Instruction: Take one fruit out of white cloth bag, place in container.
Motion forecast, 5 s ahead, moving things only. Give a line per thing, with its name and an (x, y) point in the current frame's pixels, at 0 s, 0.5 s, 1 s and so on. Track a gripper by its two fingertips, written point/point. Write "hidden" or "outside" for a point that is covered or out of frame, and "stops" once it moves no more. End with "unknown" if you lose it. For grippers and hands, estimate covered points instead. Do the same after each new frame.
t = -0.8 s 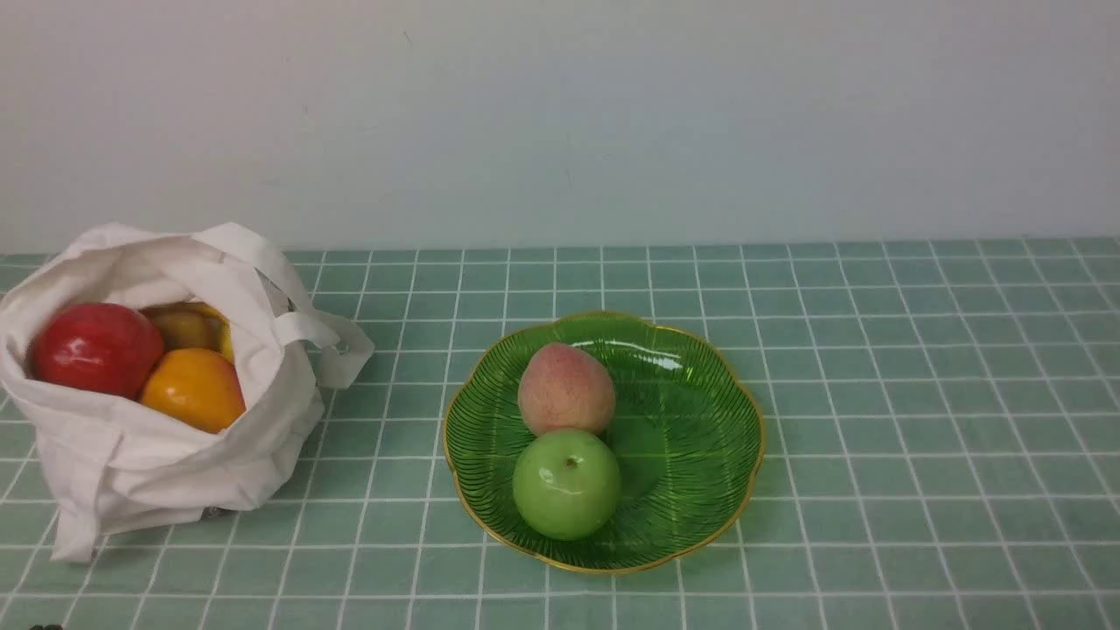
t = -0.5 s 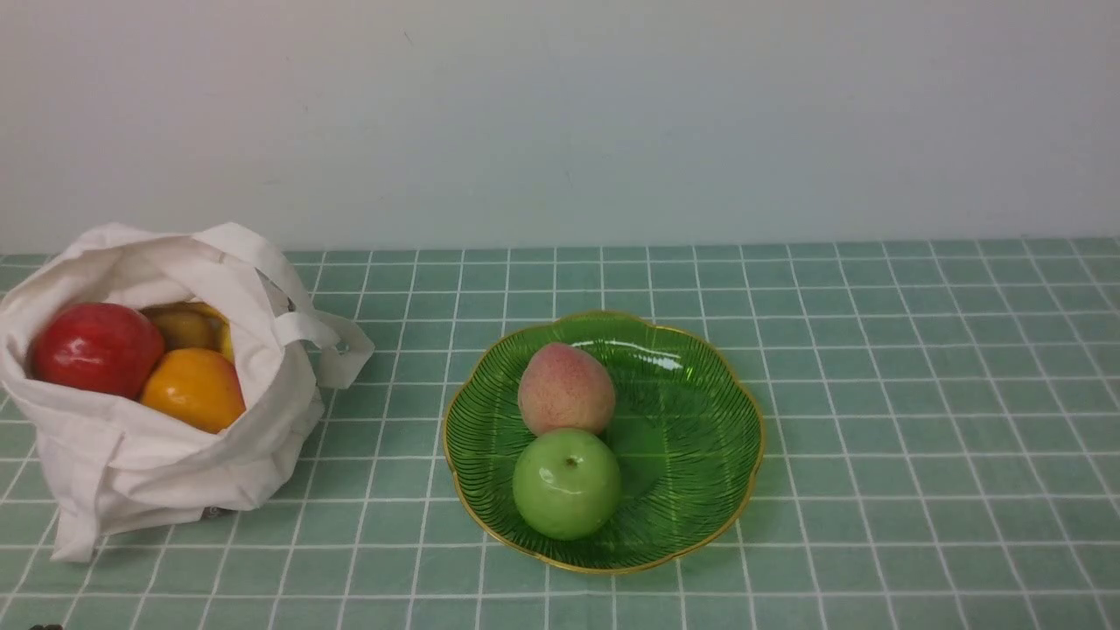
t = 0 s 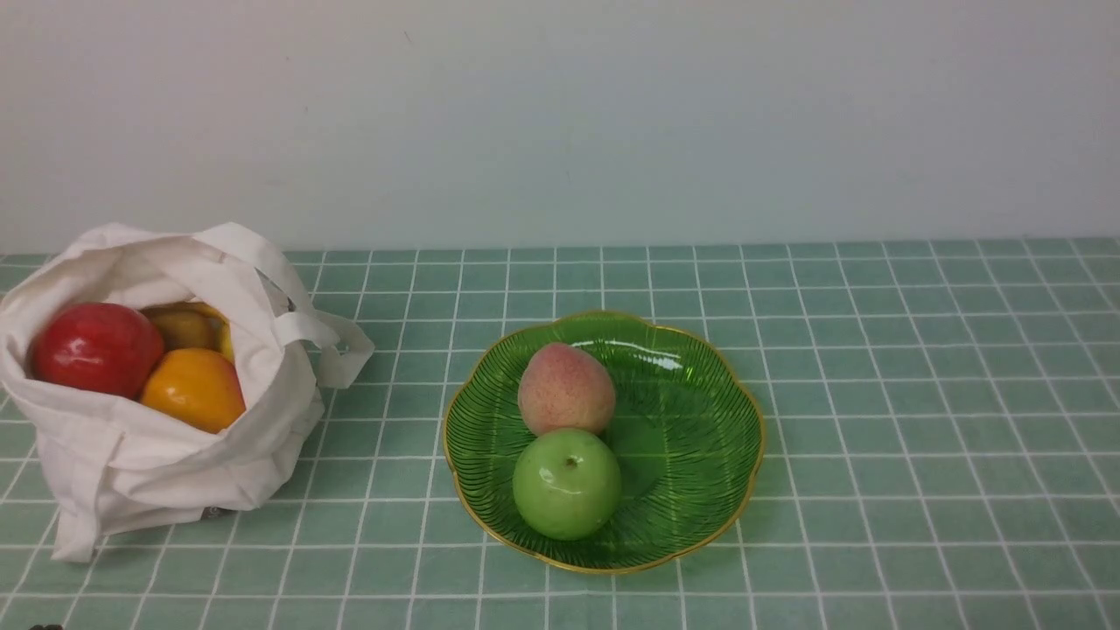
red apple: (98, 352) (98, 352) (98, 352) (98, 352) (98, 352) (98, 352) (98, 352) (98, 352) (100, 354) (108, 334) (191, 300)
robot's left gripper: outside outside (18, 556)/(18, 556) outside outside (17, 288)/(21, 289) (57, 255)/(120, 265) (57, 295)/(145, 315) (52, 318)/(137, 342) (53, 321)/(131, 339) (89, 246)/(175, 250)

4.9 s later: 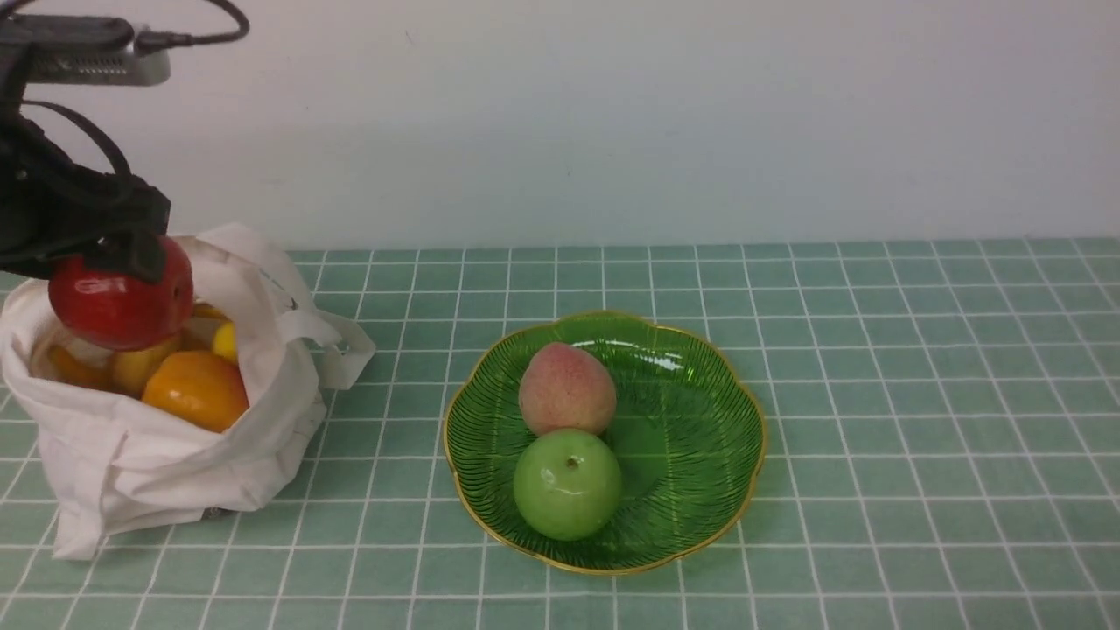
red apple: (121, 290) (473, 340) (633, 401) (663, 467) (679, 446) (690, 426) (682, 433) (670, 447) (660, 459) stops
robot's left gripper: (57, 256)/(145, 260) (397, 278)/(472, 301) (622, 409)/(689, 433) (611, 422)/(692, 453) (631, 307)/(655, 316) (368, 129)/(368, 129) (170, 477)/(170, 477) (101, 566)/(101, 566) outside outside outside

